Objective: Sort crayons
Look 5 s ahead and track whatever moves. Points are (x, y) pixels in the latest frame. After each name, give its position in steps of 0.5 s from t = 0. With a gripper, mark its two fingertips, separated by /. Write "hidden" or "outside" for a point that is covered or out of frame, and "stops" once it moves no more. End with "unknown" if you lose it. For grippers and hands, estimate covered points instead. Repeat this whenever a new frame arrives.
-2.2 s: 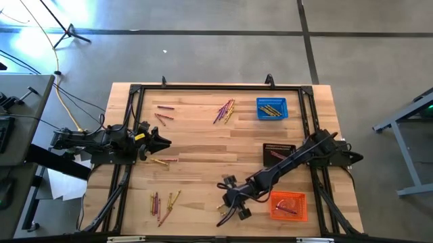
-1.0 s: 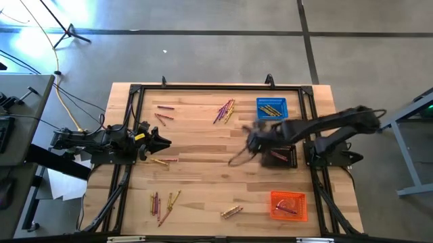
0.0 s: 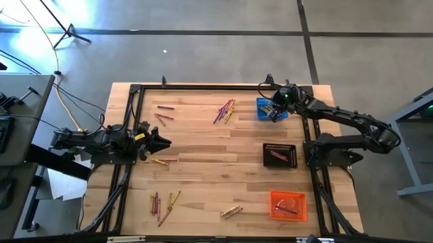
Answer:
yellow crayon: (230, 211) (230, 211) (230, 211) (230, 211) (230, 211) (230, 210) (227, 203) (226, 199) hidden hidden (268, 109)
robot's right gripper: (271, 103)/(272, 101) (253, 116)/(254, 114) (240, 169)/(240, 166) (231, 207)/(230, 204) (229, 216)/(228, 213) (232, 209)/(231, 206) (232, 203)/(231, 200) (226, 197)/(226, 197) (230, 181)/(230, 181) (258, 128)/(258, 128) (269, 104)/(269, 104)

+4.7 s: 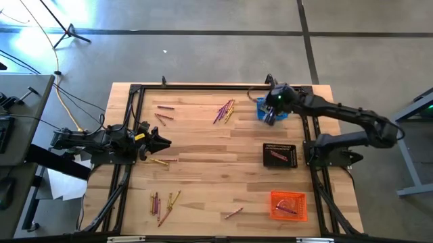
pink crayon: (233, 213) (233, 213) (233, 213) (233, 213) (233, 213) (234, 213) (235, 214) (235, 214) (234, 213) (238, 197) (260, 165)
robot's right gripper: (263, 106)/(264, 106) (270, 106)/(271, 105) (264, 113)/(265, 111) (238, 155)/(238, 152) (234, 198)/(233, 195) (230, 212)/(228, 209) (233, 218)/(231, 213) (237, 215)/(235, 210) (236, 211)/(236, 211) (239, 198)/(239, 197) (261, 164)/(261, 163)

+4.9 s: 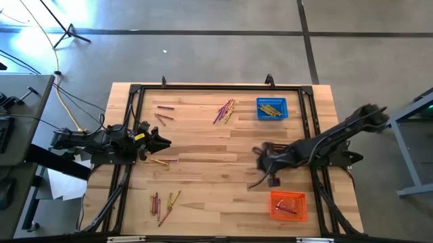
pink crayon: (258, 168) (265, 156) (276, 151) (277, 155) (277, 156) hidden (277, 156) stops
robot's right gripper: (258, 169)/(258, 168) (266, 157)/(266, 156) (281, 151)/(281, 150) (282, 159)/(282, 158) (269, 160)/(269, 157) (241, 161)/(241, 156) (230, 142)/(228, 139) (233, 126)/(230, 124) (227, 118)/(225, 116) stops

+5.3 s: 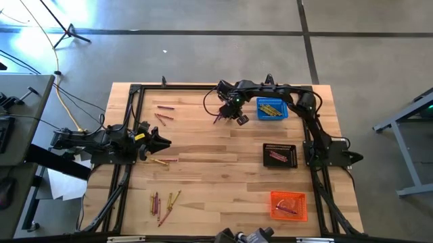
yellow crayon: (230, 115) (235, 114) (240, 113) (249, 110) (270, 107) (272, 110) hidden hidden (269, 111) stops
robot's right gripper: (230, 119)/(228, 117) (232, 121)/(231, 119) (233, 122)/(233, 122) (249, 115)/(249, 115) (266, 105)/(266, 105) (268, 107)/(268, 107) (268, 111)/(269, 108) (258, 117)/(259, 115) (253, 111)/(254, 108) (225, 105)/(226, 103) (228, 109)/(228, 107)

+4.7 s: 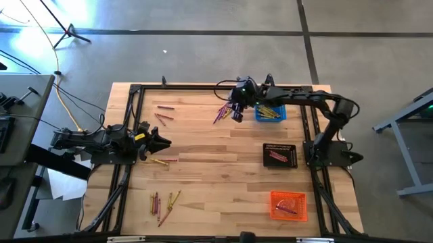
yellow crayon: (229, 113) (229, 113) (229, 113) (229, 113) (229, 113) (235, 113) (245, 113) (258, 109) (267, 108) (270, 110) (269, 112)
robot's right gripper: (227, 107)/(227, 104) (231, 109)/(231, 107) (233, 109)/(232, 106) (231, 111)/(231, 108) (232, 114)/(231, 111) (238, 118)/(238, 117) (245, 121)/(245, 121) (257, 108)/(257, 108) (274, 110)/(275, 110) (277, 111)/(279, 109) (279, 111)/(279, 108)

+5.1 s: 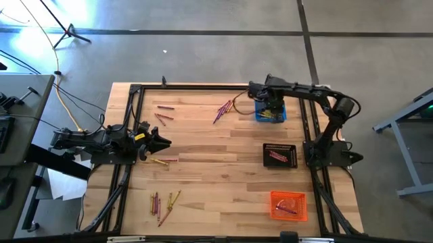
robot's left gripper: (171, 144)/(170, 146) (171, 144)/(170, 146) (171, 144)/(170, 146) (171, 144)/(170, 146) (171, 144)/(170, 146) (171, 144)/(170, 146) (171, 144)/(170, 146) (172, 136)/(171, 139) (171, 131)/(171, 133) (173, 127)/(173, 130) (195, 125)/(196, 128)
robot's right gripper: (279, 110)/(279, 107) (236, 104)/(236, 101) (216, 118)/(215, 115) (219, 121)/(218, 119) (221, 115)/(220, 113) (227, 111)/(226, 110) (235, 120)/(235, 118) (240, 133)/(240, 131) (258, 125)/(258, 123) (262, 135)/(262, 133) (248, 140)/(249, 138)

